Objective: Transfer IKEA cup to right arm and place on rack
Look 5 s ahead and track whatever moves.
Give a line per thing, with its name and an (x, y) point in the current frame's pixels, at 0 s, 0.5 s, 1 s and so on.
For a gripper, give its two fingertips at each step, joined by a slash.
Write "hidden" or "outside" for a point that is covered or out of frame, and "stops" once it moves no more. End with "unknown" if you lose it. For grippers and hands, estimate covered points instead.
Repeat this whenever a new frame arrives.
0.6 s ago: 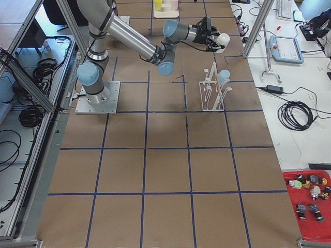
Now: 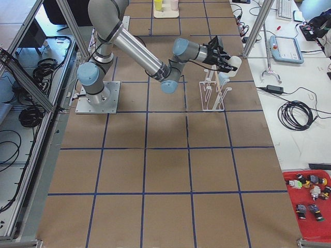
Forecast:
white IKEA cup: (233, 66) (235, 75) (236, 83) (231, 88) (227, 93) stops
robot's right gripper: (234, 60)/(237, 68) (240, 73)/(243, 82) (238, 78)/(241, 87) (235, 79)/(238, 88) (234, 77)/(236, 89) (235, 71)/(238, 83) (230, 59)/(233, 71) (217, 47)/(220, 59) (199, 34)/(202, 47) (184, 29)/(185, 41) (178, 29)/(179, 41)

